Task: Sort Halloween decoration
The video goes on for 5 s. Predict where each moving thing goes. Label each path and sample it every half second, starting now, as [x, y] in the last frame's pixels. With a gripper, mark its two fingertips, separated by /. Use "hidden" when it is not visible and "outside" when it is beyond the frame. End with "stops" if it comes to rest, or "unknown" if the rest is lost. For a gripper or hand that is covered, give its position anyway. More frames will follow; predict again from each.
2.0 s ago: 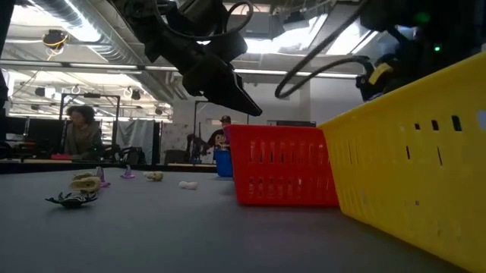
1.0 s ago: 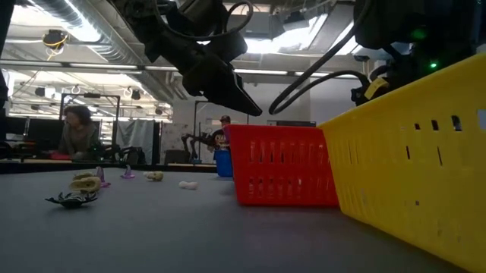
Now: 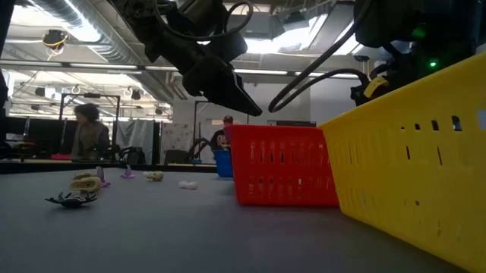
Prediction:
purple witch hat: hidden hidden [336, 104] [320, 107] [301, 111] [282, 115] hidden hidden hidden hidden hidden
robot's left gripper: [260, 112]/[257, 112] [261, 110]/[259, 111] [252, 79]/[249, 78] [211, 78]/[204, 72] [183, 96]/[174, 90] [134, 134]/[125, 132] [129, 158]/[122, 157] [132, 171]/[127, 172] stops
robot's right gripper: [419, 187]/[420, 187] [415, 167]/[415, 167] [347, 102]/[347, 103] [301, 87]/[301, 87] [279, 107]/[278, 108] stops

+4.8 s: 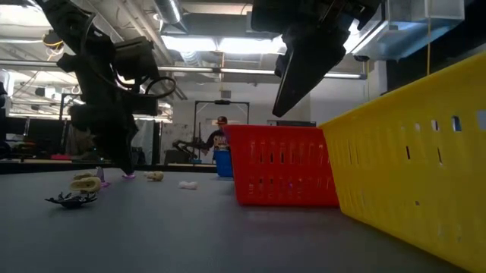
purple witch hat: [128, 173] [128, 173] [139, 161] [177, 118] [217, 84] [236, 98] [255, 113] [267, 121] hidden hidden hidden
robot's left gripper: [131, 171]/[131, 171] [131, 171]/[131, 171] [134, 166]/[134, 166] [178, 115]/[178, 115] [226, 55]/[226, 55] [261, 74]/[261, 74] [260, 111]/[260, 111] [261, 115]/[260, 107] stops
robot's right gripper: [279, 104]/[276, 109] [282, 105]/[279, 110] [297, 87]/[293, 94] [315, 76]/[311, 81] [321, 84]/[320, 86] [313, 100]/[314, 100] [315, 106]/[318, 107] [318, 110]/[322, 110] [320, 127]/[325, 127] [322, 162]/[328, 161] [324, 174]/[329, 173]

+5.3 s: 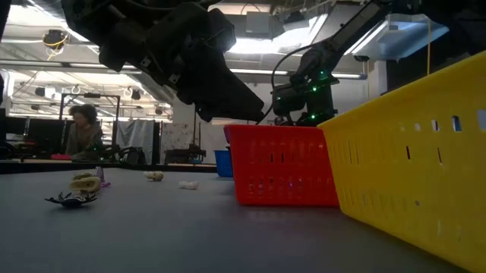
robot's left gripper: [261, 115]/[260, 107] [261, 115]/[260, 107] [261, 115]/[260, 107] [261, 115]/[260, 107] [261, 115]/[260, 107] [261, 115]/[260, 107] [261, 115]/[260, 107] [261, 115]/[260, 107] [263, 82]/[264, 73] [234, 63]/[235, 55] [202, 87]/[204, 84]
robot's right gripper: [324, 174]/[330, 172] [323, 174]/[330, 172] [320, 174]/[328, 173] [322, 174]/[329, 172] [322, 178]/[330, 177] [324, 181]/[331, 179] [327, 181]/[328, 180] [327, 181]/[328, 180] [316, 162]/[318, 162] [286, 136]/[288, 136] [243, 120]/[244, 121]

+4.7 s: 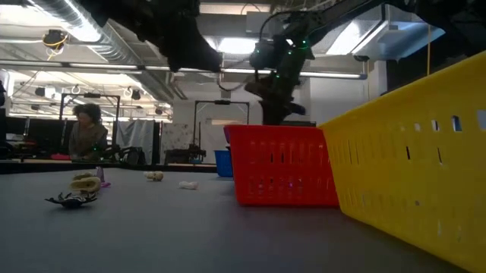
robot's left gripper: [220, 68]/[221, 62] [188, 101]/[191, 99] [149, 137]/[156, 137] [140, 160]/[147, 159] [144, 161]/[151, 160] [144, 160]/[151, 159] [146, 170]/[153, 169] [147, 170]/[154, 169] [143, 180]/[150, 180] [145, 181]/[147, 181] [148, 177]/[148, 177]
robot's right gripper: [262, 129]/[263, 129] [240, 118]/[241, 119] [237, 117]/[242, 119] stops

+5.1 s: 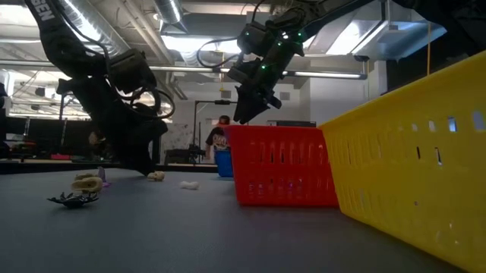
robot's left gripper: [149, 176]/[149, 176] [150, 175]/[150, 175] [152, 174]/[152, 174] [164, 153]/[165, 152] [206, 98]/[206, 98] [233, 112]/[233, 112] [230, 122]/[234, 120] stops
robot's right gripper: [236, 116]/[241, 119] [242, 119]/[247, 121] [246, 108]/[251, 110] [246, 108]/[251, 110] [256, 103]/[259, 105] [281, 112]/[283, 113] [293, 136]/[297, 136] [284, 150]/[288, 150] [280, 158]/[287, 159] [281, 165]/[289, 166] [273, 165]/[282, 167]

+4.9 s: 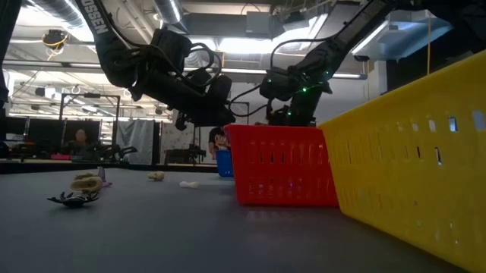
robot's left gripper: [229, 123]/[235, 120] [229, 123]/[235, 120] [230, 122]/[235, 119] [230, 122]/[235, 119] [230, 122]/[235, 119] [230, 122]/[235, 119] [230, 122]/[235, 119] [233, 113]/[238, 110] [223, 105]/[228, 102] [187, 120]/[189, 116] [152, 132]/[151, 126]
robot's right gripper: [273, 165]/[281, 167] [277, 166]/[285, 167] [277, 171]/[286, 171] [277, 176]/[286, 176] [279, 177]/[284, 177] [281, 177]/[283, 177] [285, 161]/[286, 161] [267, 146]/[269, 147] [264, 131]/[266, 132] [241, 112]/[242, 113] [239, 110]/[243, 113]

